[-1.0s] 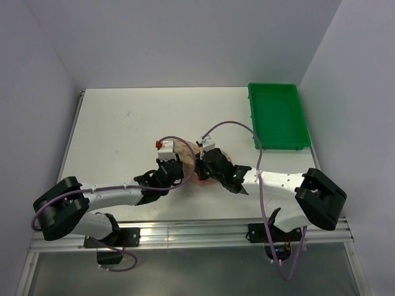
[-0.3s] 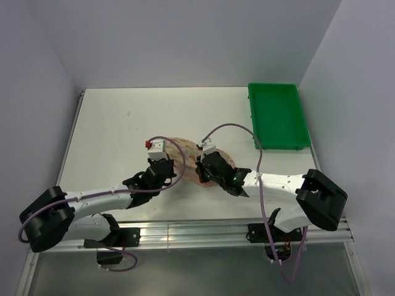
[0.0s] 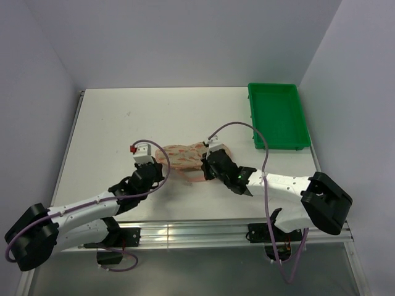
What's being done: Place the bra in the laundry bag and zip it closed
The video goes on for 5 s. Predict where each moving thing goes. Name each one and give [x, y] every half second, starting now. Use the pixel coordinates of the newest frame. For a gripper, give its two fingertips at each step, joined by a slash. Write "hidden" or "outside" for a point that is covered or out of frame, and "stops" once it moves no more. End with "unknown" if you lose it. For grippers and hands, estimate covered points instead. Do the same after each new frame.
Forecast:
peach floral mesh laundry bag: [194, 159] [194, 158] [196, 158] [193, 156] [189, 153] [189, 152] [187, 152] [191, 148] [198, 145] stops
robot's left gripper: [161, 164]/[161, 164] [167, 168]/[167, 168] [173, 166]/[173, 166] [169, 161]/[169, 161] [164, 162]/[164, 162] [167, 160]/[167, 160] [168, 163]/[168, 163] [155, 166]/[164, 164] [141, 152]/[154, 149] [128, 147]/[146, 143] [128, 143]/[149, 142]
robot's right gripper: [203, 167]/[203, 167] [190, 176]/[201, 168] [180, 172]/[184, 167] [196, 167]/[196, 167] [201, 166]/[206, 164] [177, 163]/[188, 153] [181, 165]/[181, 165] [180, 160]/[180, 160] [182, 169]/[197, 156] [210, 153]/[227, 143] [233, 146]/[252, 143]

